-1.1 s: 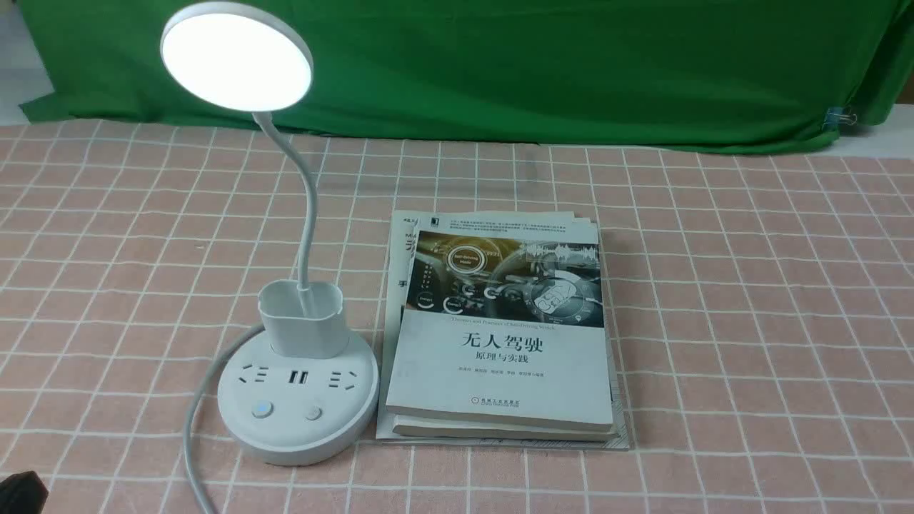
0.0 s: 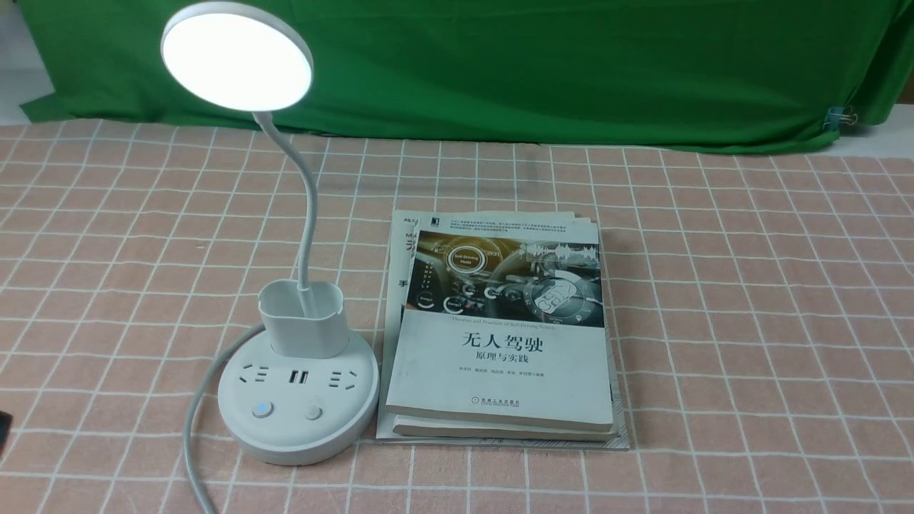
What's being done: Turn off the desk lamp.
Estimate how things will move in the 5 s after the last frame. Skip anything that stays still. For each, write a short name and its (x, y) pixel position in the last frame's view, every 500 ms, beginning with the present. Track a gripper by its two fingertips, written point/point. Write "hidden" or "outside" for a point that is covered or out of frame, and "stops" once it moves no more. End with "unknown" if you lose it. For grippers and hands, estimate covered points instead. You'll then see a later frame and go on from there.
robot's left gripper: outside outside (154, 441)/(154, 441) (306, 371)/(307, 371) (328, 383)/(329, 383) (325, 361)/(326, 361) (325, 384)/(325, 384) (306, 338)/(307, 338) (214, 330)/(215, 330) (196, 423)/(197, 424) (98, 387)/(99, 388)

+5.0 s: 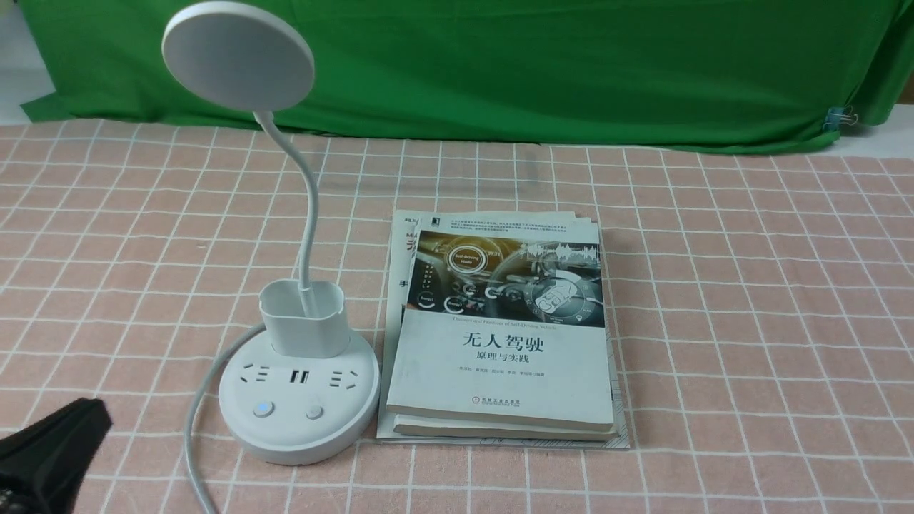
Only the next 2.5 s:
robot's left gripper: (98, 387)/(99, 388) (48, 464)/(49, 464) stops

